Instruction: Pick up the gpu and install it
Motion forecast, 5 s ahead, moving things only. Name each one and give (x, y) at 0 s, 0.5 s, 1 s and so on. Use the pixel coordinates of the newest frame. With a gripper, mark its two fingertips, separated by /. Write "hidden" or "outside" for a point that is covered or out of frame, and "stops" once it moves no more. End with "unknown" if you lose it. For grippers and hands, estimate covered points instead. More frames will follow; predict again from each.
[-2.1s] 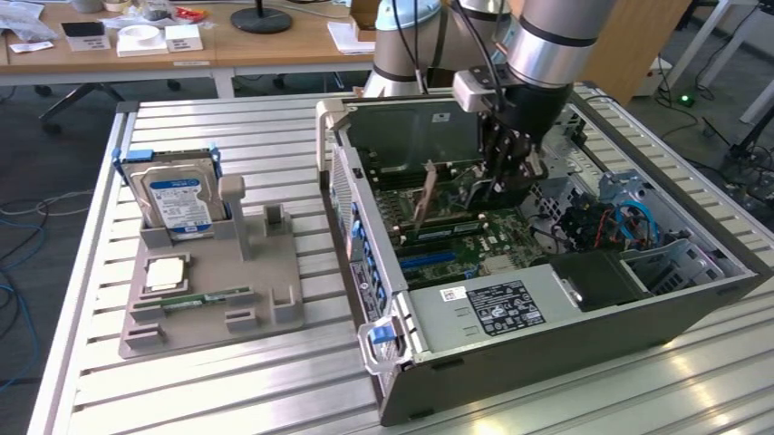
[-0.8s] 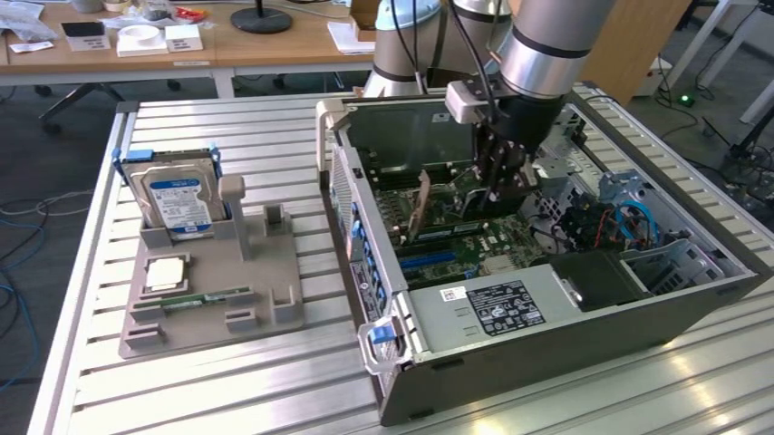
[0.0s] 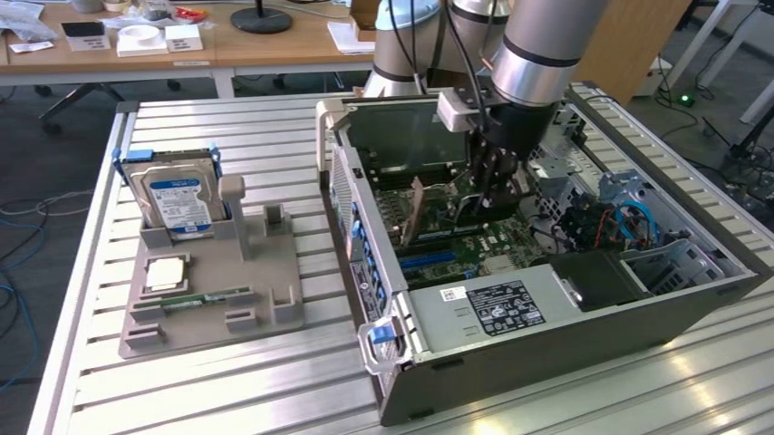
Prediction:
graphics card: (461, 211) (457, 215) (454, 218) (450, 221) (447, 223) (445, 224) (443, 226) (441, 228) stops
gripper: (475, 205)/(480, 214) (470, 208)/(476, 217) (466, 210)/(471, 220) (462, 214)/(467, 223) (461, 215)/(466, 224) (457, 218)/(462, 227) (455, 220)/(460, 229) (452, 222)/(456, 231) stops

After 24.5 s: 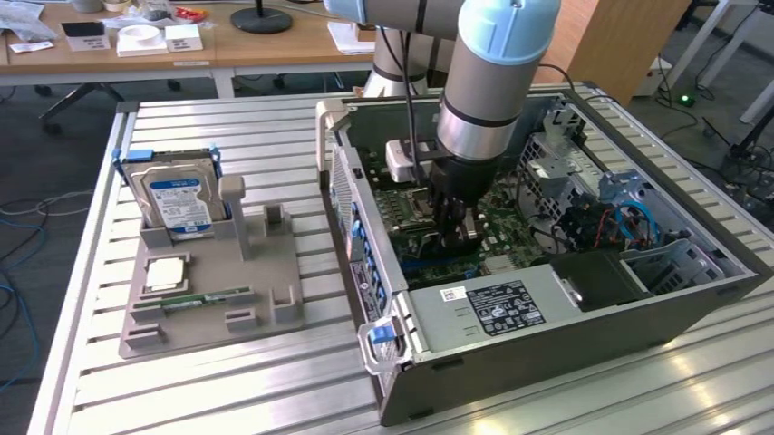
gripper: (438, 242)/(441, 252) (438, 242)/(441, 252) (437, 243)/(441, 252) (437, 243)/(441, 252) (437, 243)/(441, 252) (437, 243)/(441, 252) (437, 243)/(440, 252) (437, 243)/(440, 252) (437, 243)/(440, 253) (436, 243)/(440, 253) (428, 221)/(447, 269)

